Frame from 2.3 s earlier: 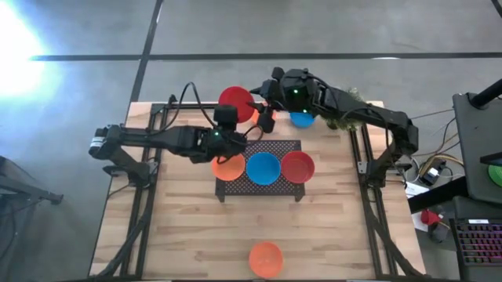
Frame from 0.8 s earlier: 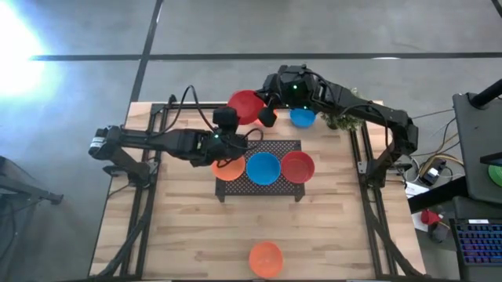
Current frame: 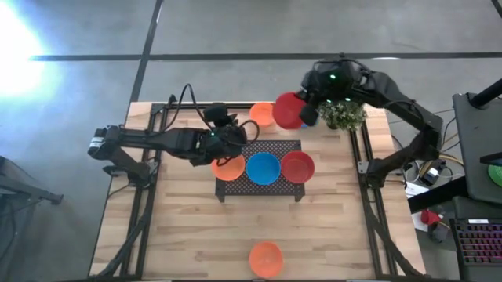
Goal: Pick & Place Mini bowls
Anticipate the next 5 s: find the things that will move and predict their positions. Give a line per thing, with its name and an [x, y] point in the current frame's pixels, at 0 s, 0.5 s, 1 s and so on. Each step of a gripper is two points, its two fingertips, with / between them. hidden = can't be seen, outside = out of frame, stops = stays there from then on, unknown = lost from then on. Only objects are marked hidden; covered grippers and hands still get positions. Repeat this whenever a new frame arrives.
red mini bowl: [290, 110] [300, 134] [302, 153] [300, 160] [299, 161] [299, 164] stops
robot's left gripper: [236, 113]/[237, 118] [228, 105]/[232, 109] [219, 98]/[224, 103] stops
robot's right gripper: [295, 95]/[295, 95] [307, 124]/[307, 124] [301, 140]/[301, 139] [298, 147]/[298, 147] [298, 147]/[298, 147] [299, 152]/[299, 146] [299, 145]/[299, 142] [299, 141]/[299, 141] [296, 147]/[296, 147] [296, 143]/[296, 143] [297, 147]/[297, 147]

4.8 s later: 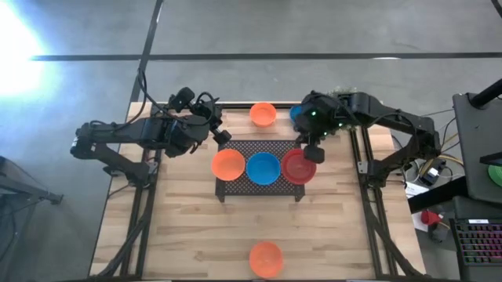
robot's left gripper: [219, 98]/[223, 102] [219, 98]/[223, 102] [222, 100]/[226, 105] [224, 87]/[228, 91] [236, 85]/[240, 88] [246, 104]/[250, 105] [246, 114]/[250, 114] [248, 116]/[252, 117] stops
robot's right gripper: [296, 143]/[296, 142] [300, 150]/[300, 150] [300, 136]/[300, 136] [301, 117]/[301, 117] [306, 105]/[306, 105] [311, 101]/[311, 101] stops

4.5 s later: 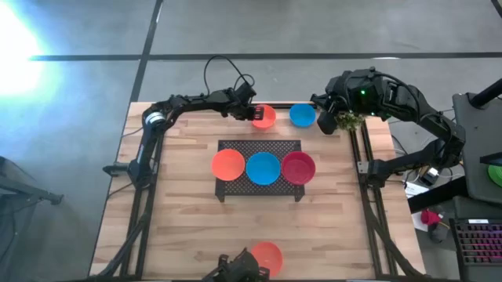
orange mini bowl: [263, 116] [259, 111] [256, 105] [253, 100] [241, 121] [229, 142] [225, 153] [226, 157] [227, 161] stops
robot's left gripper: [249, 116]/[253, 116] [248, 117]/[251, 118] [250, 116]/[250, 116] [242, 96]/[242, 96] [211, 99]/[211, 99] [216, 130]/[216, 130] [225, 144]/[225, 144] [225, 147]/[225, 147] [224, 146]/[225, 148] [227, 137]/[227, 140] [224, 114]/[224, 114]

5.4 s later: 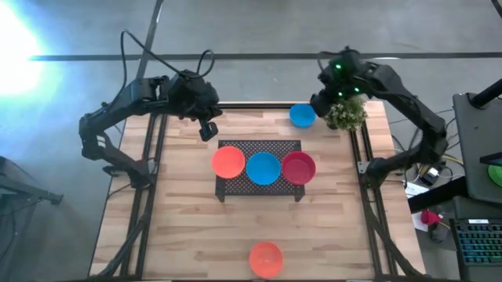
blue mini bowl: [302, 115] [302, 115] [302, 115] [302, 115] [302, 115] [303, 114] [300, 101] [288, 111] [276, 133] [268, 152] [264, 160]
robot's right gripper: [314, 100]/[314, 100] [311, 106]/[311, 106] [299, 110]/[301, 109] [291, 114]/[295, 112] [289, 122]/[293, 119] [290, 122]/[291, 121] [294, 108]/[294, 108] [291, 120]/[291, 120] [284, 154]/[284, 154] [277, 170]/[277, 170] [275, 174]/[275, 174]

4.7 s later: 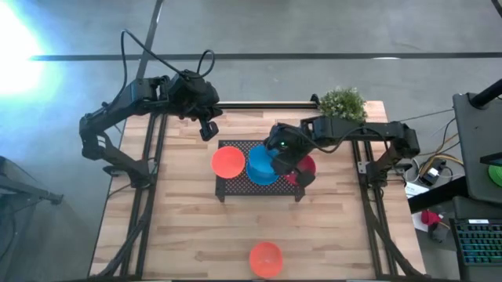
robot's left gripper: [222, 113]/[222, 113] [222, 114]/[222, 114] [222, 114]/[222, 114] [220, 115]/[220, 115] [220, 116]/[220, 116] [219, 116]/[219, 116] [223, 131]/[223, 131] [229, 172]/[229, 172] [246, 217]/[246, 217] [254, 233]/[254, 236] [259, 239]/[260, 243]
robot's right gripper: [275, 174]/[275, 173] [275, 169]/[274, 168] [275, 172]/[270, 166] [273, 172]/[269, 166] [271, 168]/[268, 163] [273, 167]/[270, 163] [280, 158]/[279, 156] [306, 163]/[306, 163] [330, 173]/[330, 173] [335, 174]/[335, 173] [336, 174]/[336, 174]

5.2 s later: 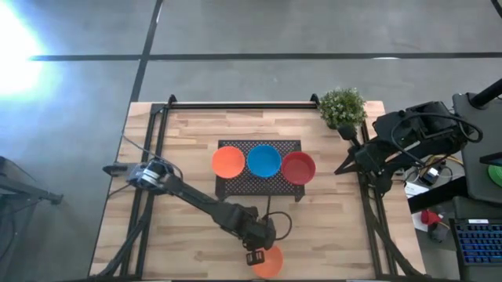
orange mini bowl: [266, 259] [266, 259] [260, 263] [251, 215] [244, 182] [237, 172] [230, 162] stops
robot's left gripper: [259, 239]/[260, 244] [261, 242]/[262, 246] [256, 251]/[256, 251] [255, 224]/[255, 224] [226, 162]/[226, 162] [212, 148]/[212, 148] [214, 155]/[214, 155] [213, 157]/[214, 157] [211, 160]/[217, 162] [216, 155]/[221, 157] [218, 147]/[222, 149]
robot's right gripper: [336, 174]/[336, 174] [336, 174]/[336, 174] [336, 174]/[336, 174] [336, 174]/[336, 174] [336, 174]/[336, 174] [336, 174]/[336, 174] [333, 171]/[333, 171] [329, 163]/[329, 163] stops

